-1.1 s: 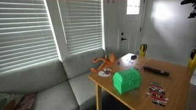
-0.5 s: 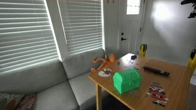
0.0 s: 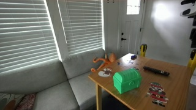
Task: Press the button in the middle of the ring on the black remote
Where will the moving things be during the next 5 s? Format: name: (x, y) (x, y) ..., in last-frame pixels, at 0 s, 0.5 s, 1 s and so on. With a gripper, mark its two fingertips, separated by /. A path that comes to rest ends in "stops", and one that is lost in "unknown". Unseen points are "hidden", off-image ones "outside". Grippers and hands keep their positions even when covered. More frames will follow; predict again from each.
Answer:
gripper: (194, 48)/outside (170, 51)/(181, 56) (162, 50)/(173, 56) (160, 52)/(171, 57) (155, 60)/(166, 63) (156, 65)/(159, 66) (155, 66)/(155, 66) (152, 67)/(153, 67) (150, 68)/(150, 68) (149, 69)/(149, 69) (149, 69)/(149, 69)

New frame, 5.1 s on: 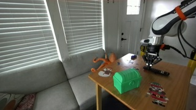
gripper: (149, 69)/(149, 69) (148, 70)/(149, 70) (148, 70)/(149, 70) (148, 70)/(148, 70) (148, 70)/(148, 70) (148, 68)/(148, 68) (148, 62)/(155, 64) (149, 54)/(163, 56) (152, 48)/(164, 50) (155, 43)/(161, 45) (158, 43)/(160, 43)

